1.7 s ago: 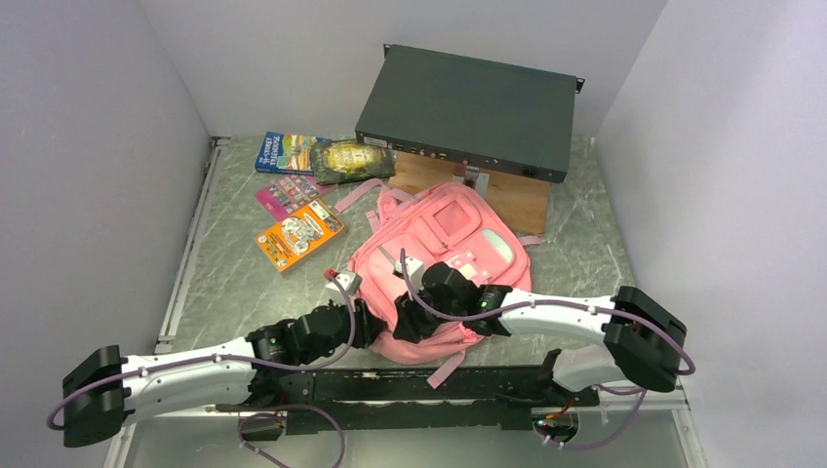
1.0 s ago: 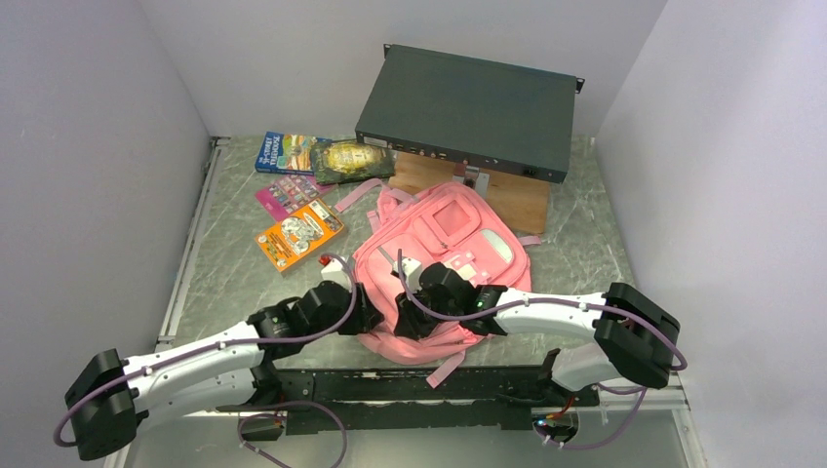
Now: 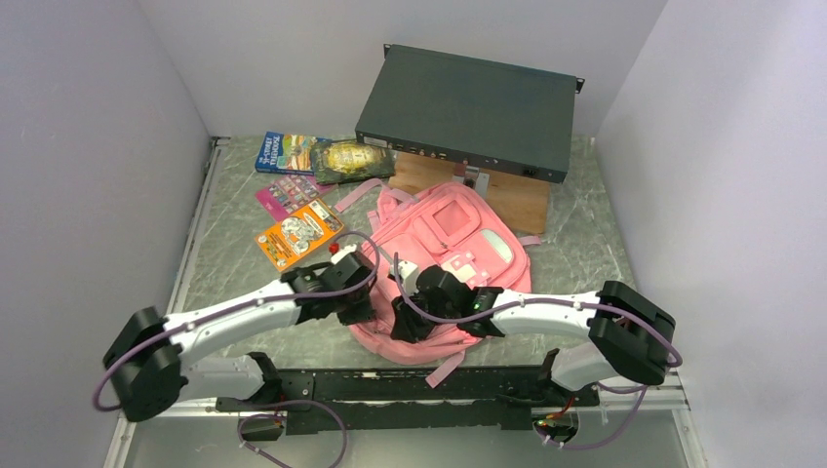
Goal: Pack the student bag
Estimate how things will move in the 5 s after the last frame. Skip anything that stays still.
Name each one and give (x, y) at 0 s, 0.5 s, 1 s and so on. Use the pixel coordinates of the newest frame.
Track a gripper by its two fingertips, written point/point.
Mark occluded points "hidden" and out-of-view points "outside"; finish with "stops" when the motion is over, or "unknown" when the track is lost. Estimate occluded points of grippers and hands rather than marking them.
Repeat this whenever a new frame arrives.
robot's left gripper: (374, 316)/(374, 316) (376, 311)/(376, 311) (375, 315)/(375, 315) (373, 315)/(373, 315) (369, 317)/(375, 316) (377, 317)/(377, 317) (377, 314)/(377, 314) (376, 312)/(376, 312) (374, 312)/(374, 312) (358, 302)/(358, 302) (348, 269)/(348, 269)
robot's right gripper: (392, 335)/(396, 330) (385, 335)/(392, 326) (377, 331)/(381, 327) (369, 331)/(373, 327) (370, 330)/(371, 330) (372, 332)/(373, 331) (389, 332)/(400, 320) (395, 334)/(400, 327) (390, 333)/(394, 328) (412, 329)/(412, 328) (431, 315)/(431, 315)

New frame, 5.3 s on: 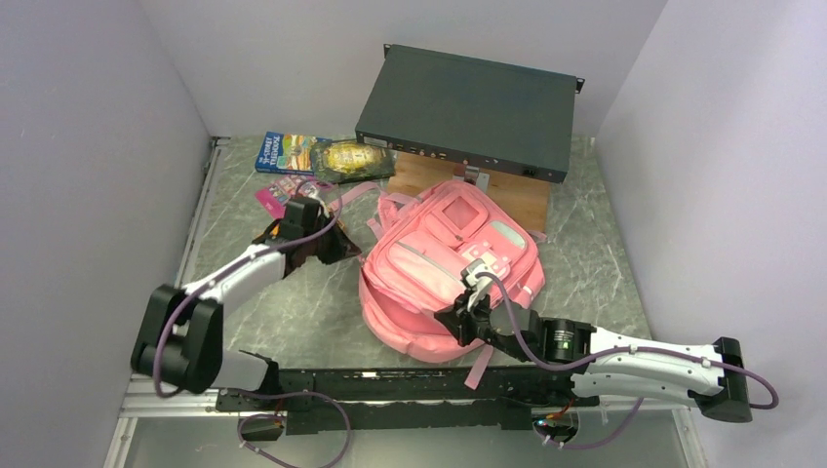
dark green book: (353, 160) (353, 160) (353, 160) (353, 160) (353, 160) (353, 160) (352, 160) (349, 159) (326, 166) (322, 213) (338, 247)
robot's left gripper: (358, 250)/(358, 250) (378, 221)/(378, 221) (348, 212)/(372, 202) (332, 254)/(354, 253) (287, 242)/(317, 229) (287, 185)/(302, 162) (310, 182)/(320, 163) (326, 170)/(326, 169) (291, 178)/(292, 176) (296, 232)/(297, 230) (308, 256)/(308, 254)
robot's right gripper: (436, 312)/(436, 312) (442, 292)/(442, 291) (436, 278)/(437, 278) (429, 275)/(429, 274) (423, 296)/(433, 289) (426, 292)/(441, 282) (439, 290)/(455, 279) (436, 291)/(453, 280) (420, 293)/(442, 279) (365, 280)/(389, 253) (351, 270)/(362, 254)

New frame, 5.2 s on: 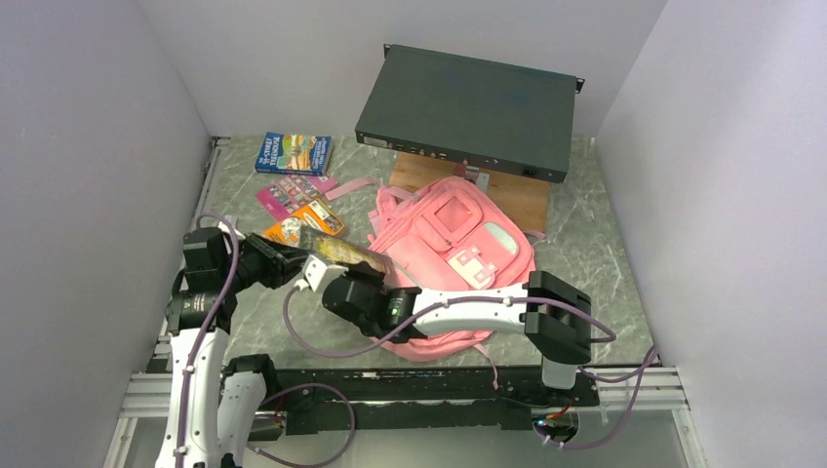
dark green book: (345, 253) (404, 229) (402, 320) (396, 335) (368, 325) (258, 282) (273, 301) (284, 302) (304, 299) (338, 282) (370, 268)
robot's left gripper: (311, 254)/(311, 252) (308, 222)/(319, 217) (366, 264)/(371, 287) (381, 310)/(377, 322) (368, 306)/(369, 309) (239, 274)/(243, 274) (259, 292)/(264, 292) (273, 292)/(277, 292) (288, 291)/(292, 290) (305, 277)/(308, 276) (362, 269)/(363, 267)
robot's right gripper: (360, 267)/(362, 263) (402, 249)/(405, 245) (415, 337)/(415, 334) (410, 351)/(409, 348) (405, 334)/(409, 315) (392, 294)/(409, 277) (372, 309)/(382, 298) (374, 312)/(380, 307) (383, 284)/(384, 284) (393, 250)/(394, 249) (388, 237)/(389, 237)

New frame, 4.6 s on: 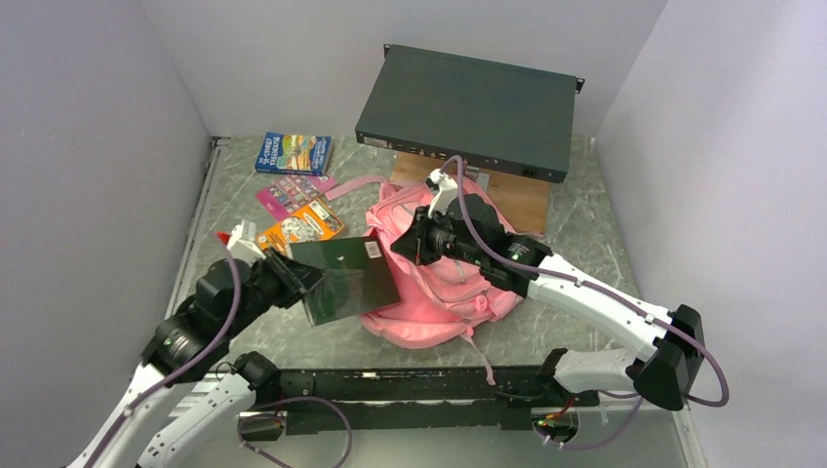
dark green book: (345, 278) (376, 265) (390, 255) hidden hidden (436, 259) (436, 259) (440, 256) (445, 264) (451, 274) hidden
robot's left gripper: (324, 271)/(326, 269) (369, 261)/(370, 260) (385, 249)/(386, 247) (424, 245)/(426, 243) (436, 259)/(445, 248) (418, 273)/(434, 253) (420, 272)/(424, 270) (424, 263)/(441, 245) (406, 273)/(426, 261) (398, 260)/(418, 266) (326, 238)/(354, 233)
robot's right gripper: (393, 245)/(393, 245) (387, 237)/(388, 236) (390, 233)/(390, 233) (388, 231)/(389, 232) (413, 235)/(413, 235) (427, 237)/(428, 237) (431, 237)/(432, 237) (435, 236)/(436, 236) (438, 235)/(438, 235) (433, 254)/(434, 253) (420, 274)/(421, 274)

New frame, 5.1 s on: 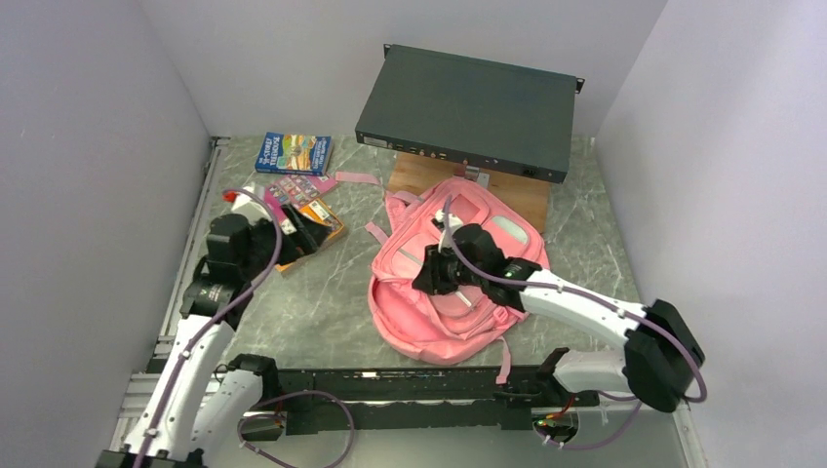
orange book: (301, 234) (301, 234) (301, 234) (301, 233) (301, 232) (304, 235) (311, 242) (317, 250) (319, 254) stops
robot's left gripper: (302, 239)/(330, 228) (265, 268)/(278, 237) (263, 273)/(278, 245) (268, 274)/(281, 248) (277, 265)/(284, 252) (278, 254)/(278, 253) (291, 252)/(292, 251) (295, 258)/(296, 258) (296, 262)/(297, 261) (293, 265)/(297, 261) (247, 249)/(273, 231)
robot's right gripper: (413, 284)/(420, 281) (383, 255)/(413, 237) (343, 228)/(361, 221) (342, 220)/(352, 213) (345, 228)/(350, 224) (349, 242)/(358, 235) (327, 275)/(343, 248) (322, 290)/(337, 256) (305, 286)/(319, 253) (312, 271)/(320, 257) (318, 266)/(324, 257)

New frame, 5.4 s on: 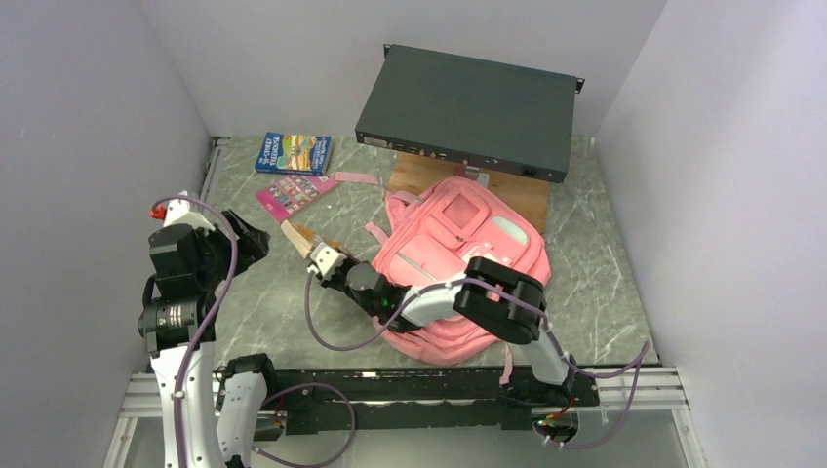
orange book: (320, 252) (342, 234) (381, 210) (420, 186) (430, 191) (381, 197) (296, 217) (265, 261) (306, 277) (343, 289) (367, 296)
robot's left gripper: (237, 251)/(266, 234) (259, 240)/(290, 233) (342, 244)/(347, 253) (399, 242)/(400, 262) (412, 215)/(415, 231) (401, 230)/(403, 234) (260, 242)/(266, 243) (258, 283)/(265, 281) (290, 289)/(298, 289) (321, 300)/(328, 301) (370, 313)/(375, 312)
robot's right gripper: (323, 260)/(329, 253) (345, 231)/(350, 226) (412, 212)/(413, 211) (419, 188)/(417, 188) (426, 198)/(423, 198) (434, 212)/(431, 209) (405, 288)/(425, 272) (388, 312)/(401, 300) (398, 308)/(399, 307) (405, 269)/(406, 268) (413, 246)/(413, 246)

